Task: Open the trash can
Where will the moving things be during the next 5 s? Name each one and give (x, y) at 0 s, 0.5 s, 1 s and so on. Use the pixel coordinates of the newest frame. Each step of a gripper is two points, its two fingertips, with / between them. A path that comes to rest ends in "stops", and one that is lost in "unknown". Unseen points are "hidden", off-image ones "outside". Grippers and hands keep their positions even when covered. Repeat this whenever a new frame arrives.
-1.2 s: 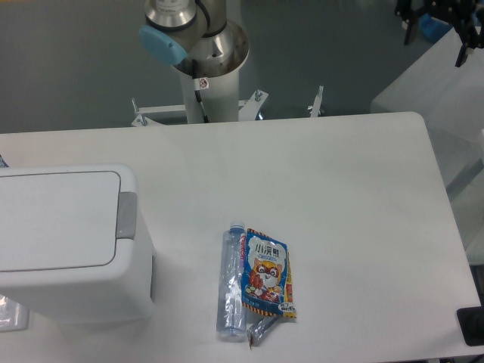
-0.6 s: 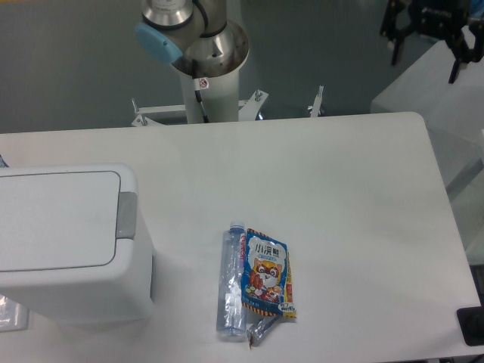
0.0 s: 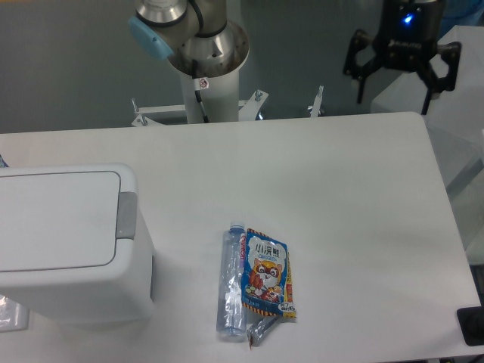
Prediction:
gripper: (421, 110)/(361, 100) (385, 127)/(325, 119) (357, 150)/(295, 145) (340, 165)/(279, 165) (303, 187)/(243, 189) (255, 205)/(195, 203) (216, 213)/(156, 209) (202, 219)/(143, 217) (194, 222)/(136, 219) (193, 222)/(135, 220) (190, 223)/(132, 221)

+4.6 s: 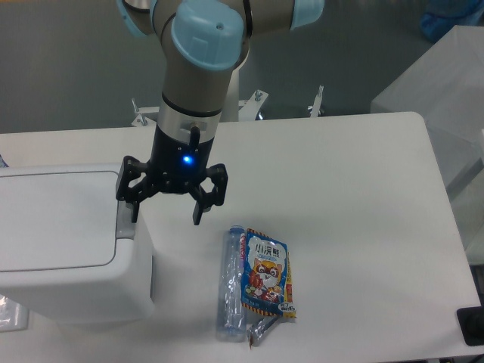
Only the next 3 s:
white trash can lid: (54, 220) (54, 220) (45, 212) (39, 207) hidden hidden hidden
gripper: (193, 222)/(136, 220) (190, 223)/(132, 221) (190, 223)/(133, 221) (190, 225)/(134, 223) (197, 222)/(137, 219) (272, 208)/(211, 211) (332, 179)/(272, 181)

